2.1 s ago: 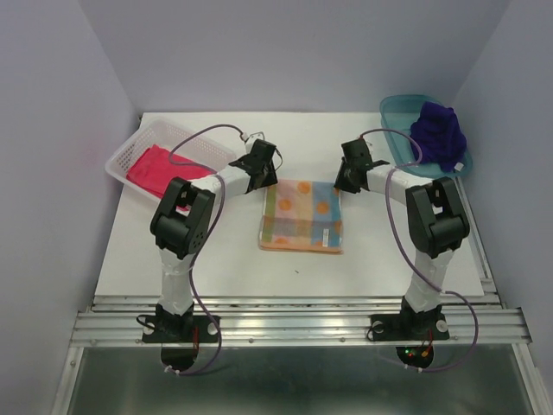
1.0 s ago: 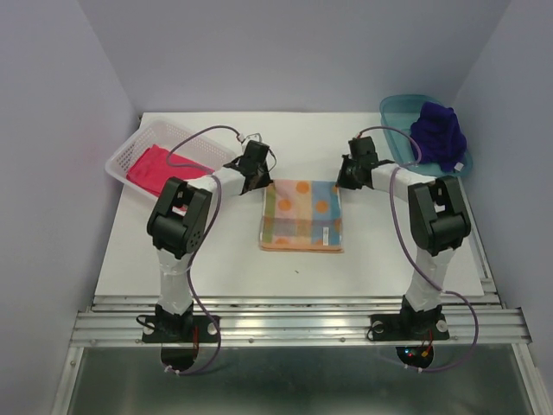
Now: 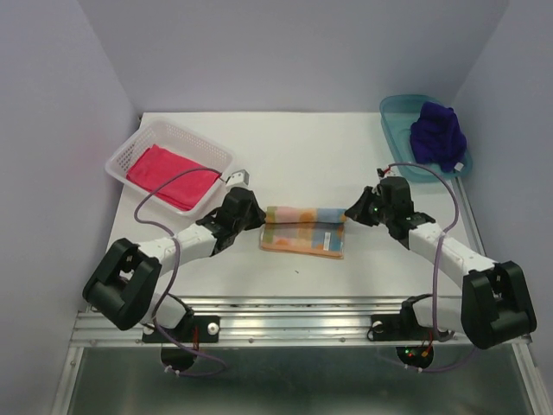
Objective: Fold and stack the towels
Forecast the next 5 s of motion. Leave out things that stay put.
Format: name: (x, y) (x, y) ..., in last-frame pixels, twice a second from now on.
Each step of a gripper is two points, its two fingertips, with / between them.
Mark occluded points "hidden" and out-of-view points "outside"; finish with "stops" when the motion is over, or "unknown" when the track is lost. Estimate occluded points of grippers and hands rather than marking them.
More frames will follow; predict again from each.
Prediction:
orange-dotted pastel towel: (303, 231) (303, 235) (303, 239) (303, 239) (304, 239) (306, 238) (301, 237) (282, 222) (244, 190) (223, 176) (211, 172)
robot's left gripper: (263, 213)/(263, 213) (262, 222)/(262, 222) (260, 227)/(260, 227) (248, 237)/(267, 232) (253, 232)/(276, 229) (262, 236)/(279, 236) (270, 230)/(270, 230) (248, 207)/(248, 207) (231, 173)/(231, 173) (200, 152)/(200, 152) (182, 150)/(182, 150)
robot's right gripper: (345, 213)/(345, 213) (343, 230)/(343, 230) (341, 246)/(341, 246) (335, 253)/(349, 258) (334, 246)/(354, 252) (335, 247)/(355, 253) (335, 247)/(355, 252) (337, 243)/(358, 247) (342, 236)/(363, 240) stops

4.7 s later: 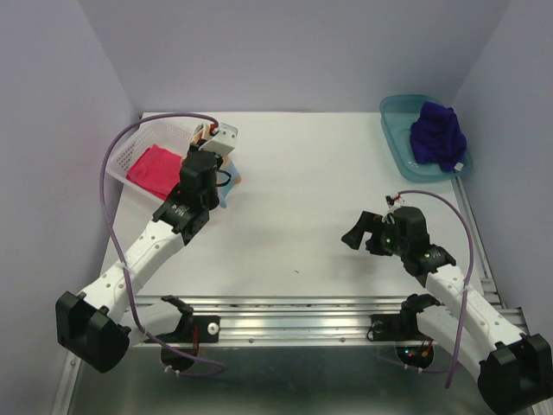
orange-dotted pastel towel: (216, 172) (207, 171) (200, 170) (193, 170) (184, 170) (179, 171) stops
purple towel: (438, 137) (438, 137) (438, 137) (438, 137) (438, 137) (438, 137) (438, 137) (438, 137) (438, 137) (435, 130) (420, 100)
robot's left gripper: (192, 151)/(192, 151) (174, 149)/(174, 149) (168, 145)/(168, 145) (163, 149)/(163, 149) (157, 150)/(157, 150) (143, 139)/(163, 148) (130, 117)/(161, 123) (239, 140)/(268, 140) (258, 182)/(284, 182) (250, 191)/(276, 191) (247, 188)/(273, 187)
robot's right gripper: (341, 238)/(362, 242) (341, 239)/(362, 243) (341, 239)/(362, 243) (341, 241)/(363, 245) (343, 244)/(366, 250) (345, 245)/(368, 251) (349, 227)/(373, 235) (401, 113)/(425, 131) (429, 113)/(448, 131) (425, 124)/(438, 140) (436, 117)/(436, 117)

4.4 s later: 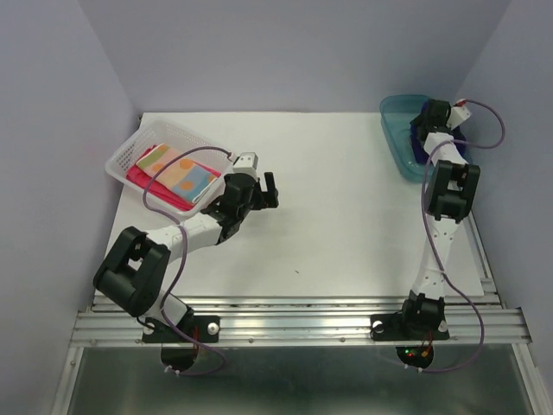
purple towel: (438, 137) (423, 106) (401, 94) (348, 160) (317, 199) (317, 199) (319, 198) (325, 195) (327, 206) stops
robot's left gripper: (251, 191)/(277, 191) (247, 188)/(274, 187) (241, 188)/(267, 186) (230, 207)/(255, 201) (237, 229)/(262, 223) (214, 235)/(236, 218) (202, 242)/(223, 223) (219, 231)/(242, 218) (249, 234)/(273, 228) (273, 215)/(296, 210) (290, 215)/(290, 215)
robot's right gripper: (424, 126)/(439, 144) (432, 129)/(432, 129) (369, 63)/(369, 63) (354, 180)/(375, 193) (347, 214)/(370, 224) (264, 235)/(292, 230) (271, 234)/(276, 234) (308, 208)/(308, 208) (353, 236)/(353, 236) (351, 241)/(351, 241) (350, 240)/(350, 240)

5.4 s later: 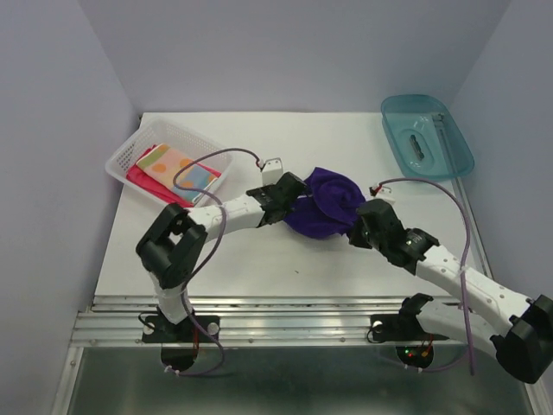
purple towel: (325, 205) (303, 171) (283, 162) (288, 135) (296, 163) (298, 190) (299, 198) (307, 191) (308, 203) (308, 214) (308, 217)
robot's left gripper: (279, 205)/(279, 205) (249, 124)/(249, 124) (206, 78)/(206, 78) (228, 74)/(228, 74) (218, 110)/(218, 110) (232, 104)/(232, 104) (254, 118)/(254, 118) (268, 114)/(268, 114) (264, 148)/(264, 148) (258, 182)/(258, 182) (262, 213)/(262, 213)
robot's right gripper: (350, 231)/(350, 231) (355, 150)/(355, 150) (355, 83)/(355, 83) (346, 84)/(346, 84) (374, 127)/(374, 127) (369, 118)/(369, 118) (351, 121)/(351, 121) (350, 133)/(350, 133) (349, 156)/(349, 156) (349, 196)/(349, 196) (350, 218)/(350, 218)

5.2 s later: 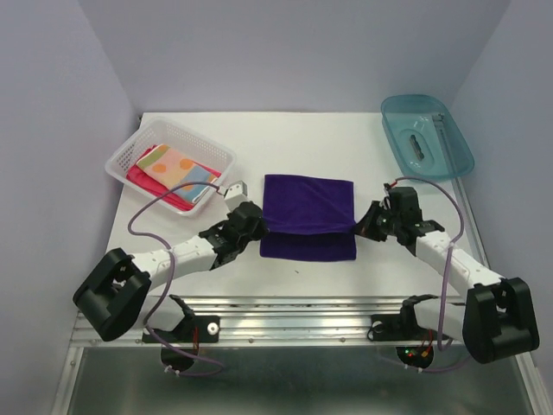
purple towel: (308, 218) (309, 220) (309, 220) (309, 220) (309, 220) (309, 220) (309, 225) (309, 236) stops
robot's left gripper: (263, 221)/(263, 221) (259, 239)/(268, 236) (251, 230)/(276, 222) (257, 178)/(278, 173) (261, 182)/(273, 180) (269, 180)/(269, 180) (265, 183)/(265, 183) (263, 213)/(263, 213) (259, 231)/(259, 231) (248, 244)/(267, 240) (252, 230)/(276, 224)
robot's right gripper: (350, 230)/(350, 230) (348, 243)/(357, 248) (349, 227)/(367, 234) (343, 187)/(360, 193) (351, 185)/(362, 188) (355, 187)/(355, 187) (357, 187)/(357, 187) (359, 218)/(359, 218) (356, 246)/(356, 246) (347, 247)/(362, 254) (347, 236)/(368, 246)

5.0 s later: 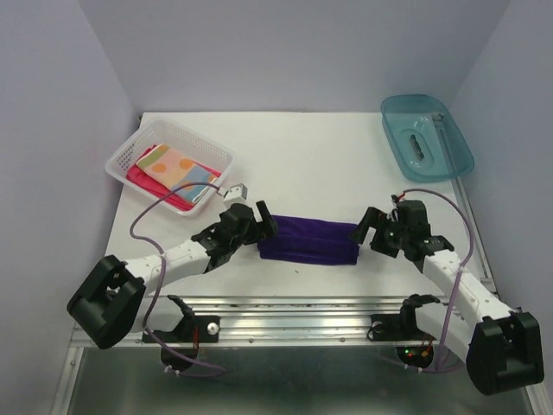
purple towel: (309, 240) (311, 240) (312, 240) (310, 240) (291, 225) (243, 203) (207, 186) (201, 182) (201, 179) (199, 178) (194, 176)
robot's left gripper: (252, 230)/(276, 224) (252, 231)/(277, 226) (265, 233)/(277, 231) (274, 233)/(274, 233) (260, 203)/(260, 203) (223, 174)/(223, 174) (191, 155)/(191, 155) (182, 141)/(182, 141) (174, 139)/(174, 139) (165, 147)/(165, 147) (160, 154)/(160, 154)
robot's right gripper: (347, 236)/(368, 246) (338, 252)/(363, 257) (338, 246)/(362, 251) (344, 239)/(369, 245) (345, 239)/(370, 243) (343, 239)/(368, 243) (342, 239)/(367, 242) (342, 239)/(367, 243) (344, 239)/(369, 243) (347, 237)/(373, 241) (349, 239)/(375, 244)

